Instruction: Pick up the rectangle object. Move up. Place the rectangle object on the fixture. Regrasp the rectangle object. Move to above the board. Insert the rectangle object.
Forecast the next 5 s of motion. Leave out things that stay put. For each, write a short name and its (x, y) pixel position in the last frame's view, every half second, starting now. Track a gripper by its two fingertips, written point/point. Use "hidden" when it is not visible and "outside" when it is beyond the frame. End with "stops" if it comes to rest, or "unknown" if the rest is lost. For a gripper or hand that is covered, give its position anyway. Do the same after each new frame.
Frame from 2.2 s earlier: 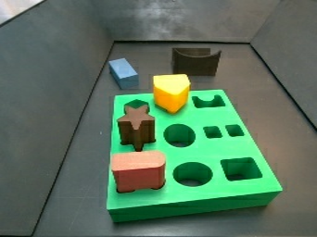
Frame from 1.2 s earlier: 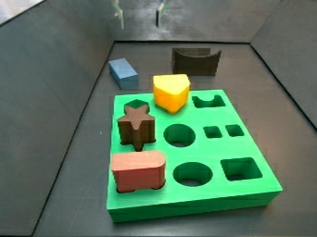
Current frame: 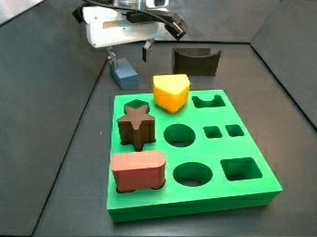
blue rectangular block: (124, 74) (123, 73) (123, 73) (122, 73) (122, 73) (122, 72) (120, 59) (118, 44) (115, 24) (113, 5) (129, 16)
gripper: (144, 62)/(118, 68) (138, 62)/(110, 66) (134, 71)/(106, 74) (127, 73)/(115, 75) (128, 74)/(115, 76) (127, 72)/(114, 74) (125, 60)/(111, 62) (124, 46)/(110, 47) (121, 26)/(106, 27) (122, 8)/(106, 9) (140, 17)/(126, 18)

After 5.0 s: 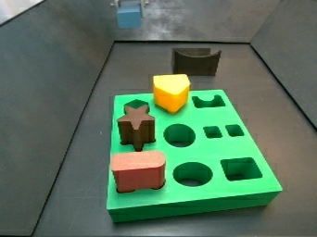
blue rectangular block: (129, 16) (147, 19) (165, 14) (180, 3) (189, 0) (195, 3) (196, 24) (196, 37) (196, 48) (196, 52) (196, 52)
gripper: (140, 17)/(126, 18) (157, 22)/(143, 23) (173, 21)/(160, 23) (188, 4)/(174, 5) (197, 3)/(182, 3) (205, 8)/(190, 8) (202, 35)/(188, 35) (201, 56)/(189, 56) (207, 58)/(184, 58) (213, 43)/(184, 43) (217, 22)/(186, 22)

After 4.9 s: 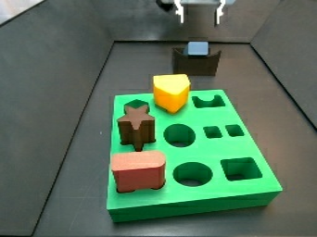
gripper: (216, 26)/(186, 25) (224, 7)/(189, 4) (227, 2)/outside (225, 2)/outside outside outside outside (216, 9)/(183, 8) (211, 33)/(181, 33) (209, 50)/(180, 51) (209, 53)/(181, 53)

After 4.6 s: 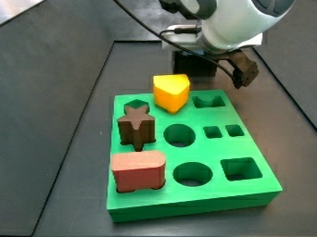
blue rectangular block: (196, 52) (196, 52) (192, 42) (189, 21) hidden hidden hidden hidden hidden (164, 0) (186, 17)
gripper: (209, 52)/(181, 53) (209, 53)/(181, 53) (200, 45)/(187, 45) (197, 20)/(182, 20) outside outside outside outside outside outside outside

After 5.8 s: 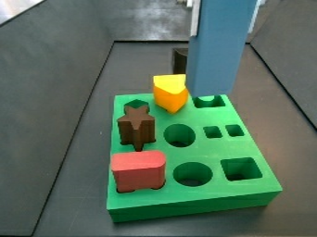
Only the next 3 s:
blue rectangular block: (219, 44) (240, 92) (257, 128) (268, 137) (262, 138) (253, 140) (247, 147)
gripper: (235, 34)/(202, 35) (253, 78)/(221, 83) (270, 120)/(241, 127) (282, 129)/(256, 137) (274, 128)/(249, 135) (266, 132)/(238, 137) (260, 138)/(232, 143)

